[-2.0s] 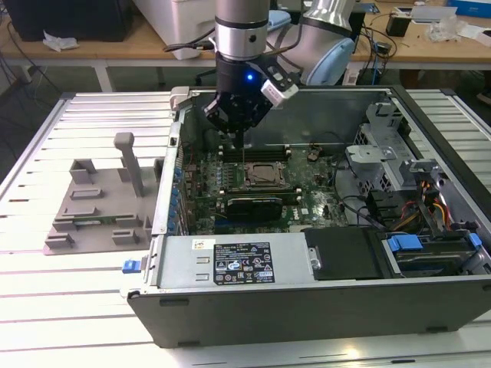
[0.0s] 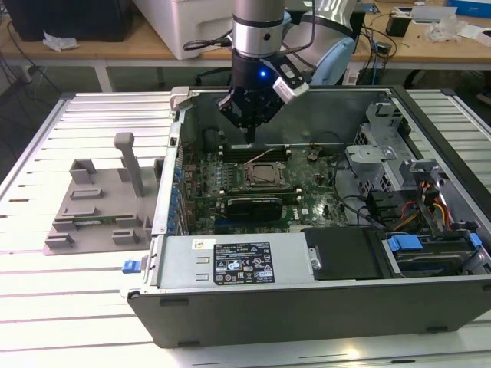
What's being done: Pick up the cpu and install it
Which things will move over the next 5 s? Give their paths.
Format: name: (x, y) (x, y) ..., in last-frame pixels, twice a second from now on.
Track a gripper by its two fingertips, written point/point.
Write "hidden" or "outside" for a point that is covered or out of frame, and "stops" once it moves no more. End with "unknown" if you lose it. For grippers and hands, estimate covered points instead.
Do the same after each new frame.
gripper: (249, 140)/(249, 140) (249, 141)/(249, 141) (249, 141)/(249, 142) (249, 142)/(249, 142) (249, 142)/(248, 142) (249, 143)/(248, 143) (248, 148)/(248, 148) (248, 150)/(248, 150) (248, 151)/(248, 151) (248, 153)/(248, 153) (256, 156)/(256, 156)

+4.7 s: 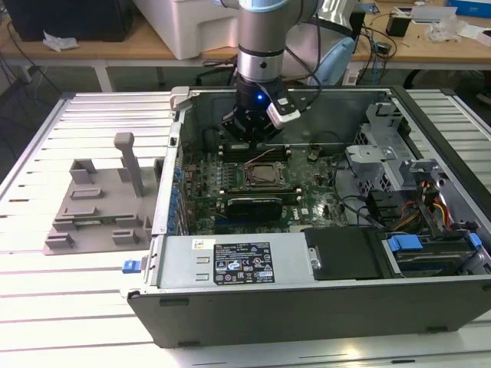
gripper: (251, 154)/(250, 154) (259, 157)/(259, 157) (268, 161)/(268, 161) (269, 161)/(268, 161) (269, 158)/(269, 158) (270, 162)/(270, 162) (272, 173)/(271, 173) (273, 178)/(273, 178) (274, 169)/(274, 169) (276, 156)/(275, 156) (276, 152)/(276, 152)

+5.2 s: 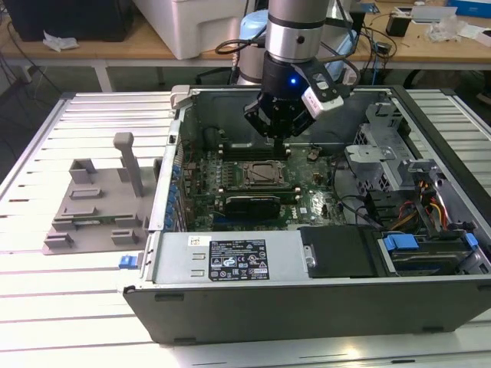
gripper: (276, 152)/(276, 152) (276, 152)/(276, 152) (276, 160)/(276, 160) (271, 166)/(271, 166) (263, 170)/(262, 170) (254, 175)/(253, 175) (249, 181)/(249, 181) (246, 186)/(246, 186) (243, 185)/(243, 185) (242, 183)/(242, 183) (242, 180)/(242, 180)

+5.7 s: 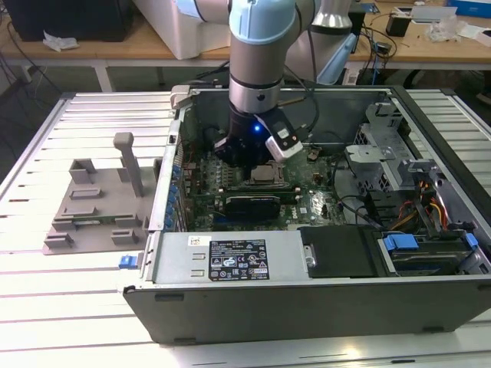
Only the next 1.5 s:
gripper: (247, 176)/(246, 176) (251, 175)/(251, 175) (260, 172)/(259, 172) (264, 167)/(263, 167)

